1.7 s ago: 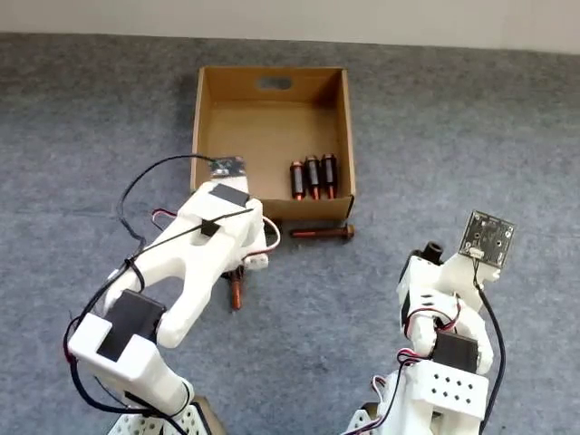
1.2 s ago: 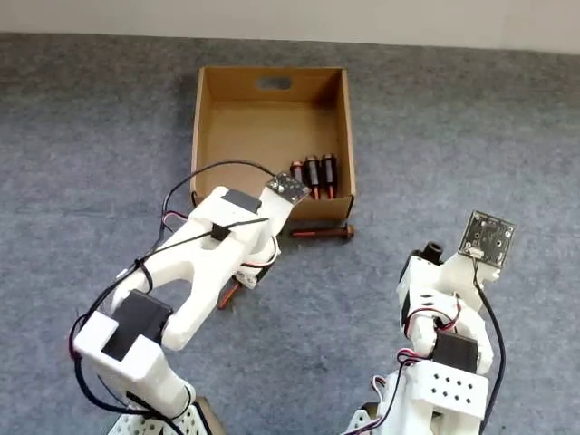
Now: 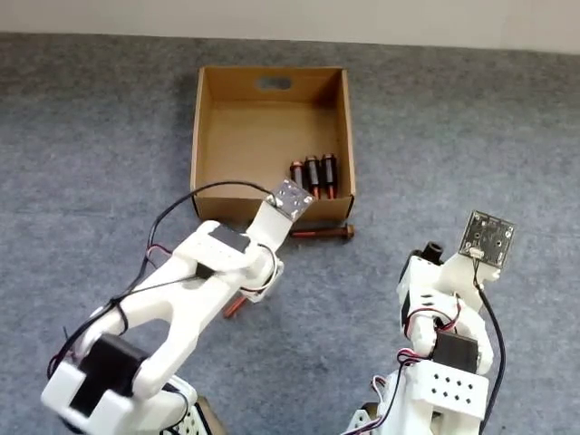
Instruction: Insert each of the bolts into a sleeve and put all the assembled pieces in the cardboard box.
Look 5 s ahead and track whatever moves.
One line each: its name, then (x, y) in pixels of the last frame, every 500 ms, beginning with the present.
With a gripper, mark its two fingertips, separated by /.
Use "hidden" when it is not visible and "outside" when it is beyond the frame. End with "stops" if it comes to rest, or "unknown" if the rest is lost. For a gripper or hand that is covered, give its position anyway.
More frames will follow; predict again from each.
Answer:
copper bolt: (248, 294) (248, 290) (244, 283) (227, 263) (209, 243) (207, 233) (201, 208) (248, 188) (267, 190) (268, 187) (270, 194)
black sleeve: (430, 256) (430, 257) (418, 255) (359, 240) (301, 226) (290, 227) (279, 234) stops
left gripper: (256, 276)/(265, 284) (255, 272)/(264, 280) (250, 265)/(258, 272) (226, 245)/(237, 249) (202, 226)/(215, 227) (198, 217)/(212, 217) (190, 190)/(208, 188) (238, 171)/(262, 173) (258, 172)/(282, 175) (260, 168)/(281, 170) (262, 176)/(282, 177)
right gripper: (417, 251)/(440, 262) (416, 252)/(440, 263) (404, 250)/(428, 260) (345, 237)/(369, 240) (285, 224)/(311, 221) (275, 226)/(300, 220) (264, 234)/(289, 226) stops

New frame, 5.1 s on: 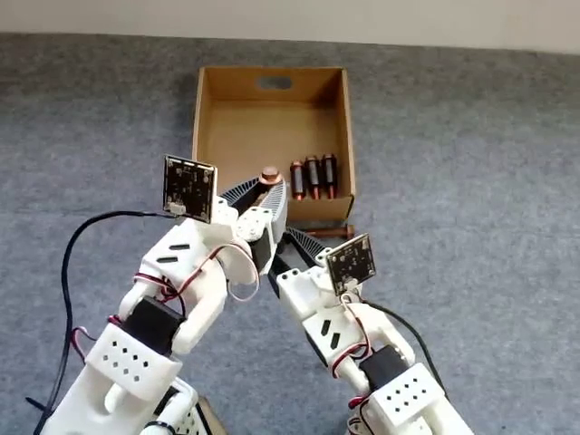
copper bolt: (270, 196) (273, 199) (276, 200) (280, 200) (285, 203) (288, 204) (289, 210) (290, 221) (293, 230) (294, 230) (309, 224)
black sleeve: (277, 235) (276, 235) (277, 235) (280, 233) (287, 229) (290, 227) (290, 227) (292, 226) (293, 226) (294, 226) (309, 220)
left gripper: (262, 179)/(283, 179) (265, 181)/(285, 183) (269, 182)/(289, 184) (273, 182)/(292, 183) (278, 186)/(297, 187) (282, 187)/(301, 188) (281, 193)/(301, 193) (280, 195)/(303, 198) (269, 186)/(292, 191) (217, 170)/(228, 169) (182, 184)/(188, 183)
right gripper: (262, 235)/(286, 227) (261, 236)/(285, 227) (262, 235)/(286, 227) (265, 233)/(290, 226) (271, 228)/(297, 223) (274, 226)/(300, 221) (275, 226)/(300, 221) (276, 225)/(302, 220) (278, 224)/(304, 219) (278, 224)/(304, 219) (294, 218)/(320, 214)

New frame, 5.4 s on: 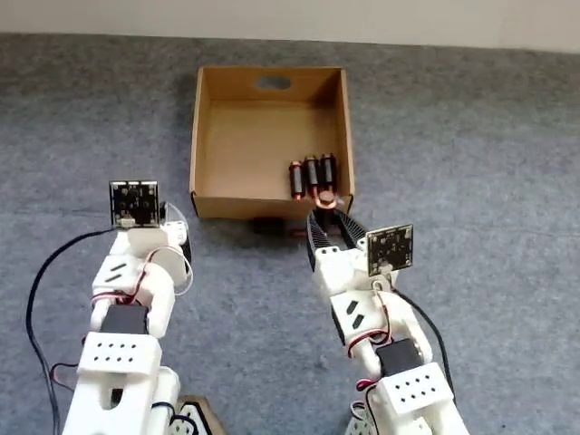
copper bolt: (325, 218) (329, 208) (333, 145) (308, 129) (285, 144) (275, 162) (274, 170) (272, 171) (273, 172) (280, 175) (284, 178)
black sleeve: (325, 214) (329, 203) (333, 140) (309, 121) hidden hidden hidden hidden hidden hidden (284, 177)
right gripper: (310, 213)/(335, 209) (313, 201)/(340, 198) (315, 140)/(344, 137) (294, 119)/(319, 118) (274, 134)/(297, 133) (265, 156)/(286, 155) (264, 167)/(284, 166) (262, 168)/(282, 167) (263, 169)/(283, 168) (269, 169)/(290, 168) (273, 166)/(296, 165)

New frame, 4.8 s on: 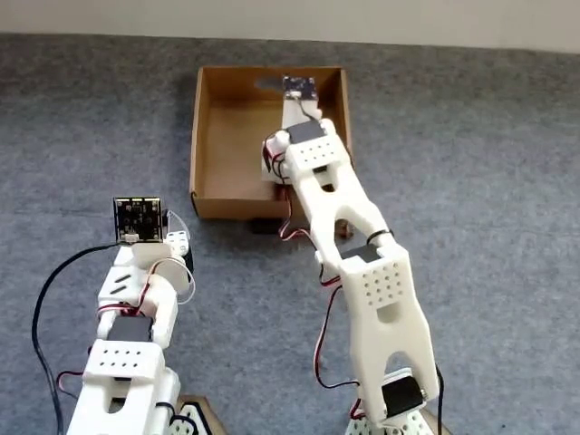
right gripper: (273, 169)/(295, 169) (274, 162)/(296, 161) (285, 124)/(308, 124) (283, 149)/(307, 148) (264, 234)/(287, 228) (253, 244)/(278, 239) (251, 237)/(278, 235) (252, 234)/(278, 232) (254, 231)/(278, 229) (255, 229)/(278, 227) (259, 231)/(280, 229)

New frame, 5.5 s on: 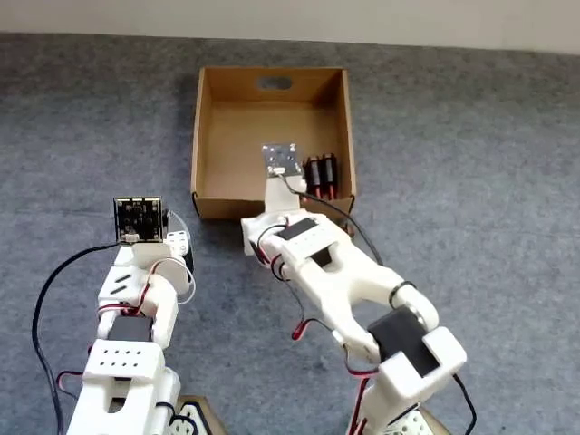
right gripper: (262, 233)/(282, 231) (303, 276)/(323, 268) (358, 287)/(378, 281) (371, 285)/(389, 286) (372, 282)/(388, 290) (371, 278)/(387, 290) (368, 272)/(385, 284) (365, 267)/(384, 280) (362, 262)/(387, 278) (361, 261)/(389, 277) (361, 266)/(389, 282)

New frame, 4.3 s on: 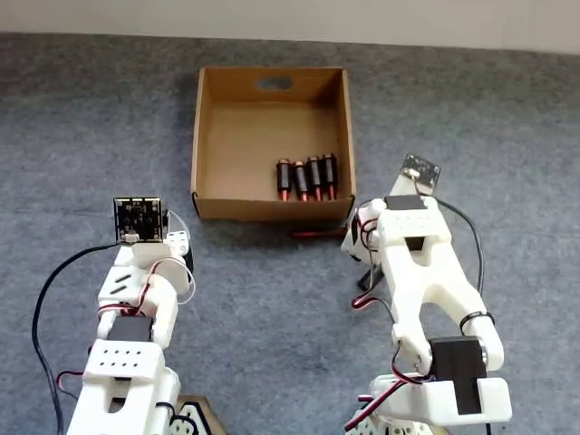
black sleeve: (371, 278) (370, 280) (368, 279) (365, 267) hidden hidden hidden hidden (393, 249) (412, 250) (433, 257)
left gripper: (164, 211)/(170, 210) (164, 211)/(170, 210) (164, 211)/(170, 210) (164, 211)/(170, 210) (164, 211)/(170, 210) (164, 211)/(170, 210) (164, 211)/(170, 210) (167, 213)/(174, 212) (190, 222)/(197, 223) (236, 243)/(242, 246) (287, 259)/(294, 264)
right gripper: (361, 258)/(389, 275) (361, 264)/(389, 280) (359, 267)/(388, 280) (356, 262)/(384, 263) (366, 266)/(390, 264) (369, 272)/(390, 268) (372, 275)/(392, 271) (379, 269)/(399, 266) (382, 248)/(405, 247) (398, 247)/(423, 255) (420, 251)/(443, 263)

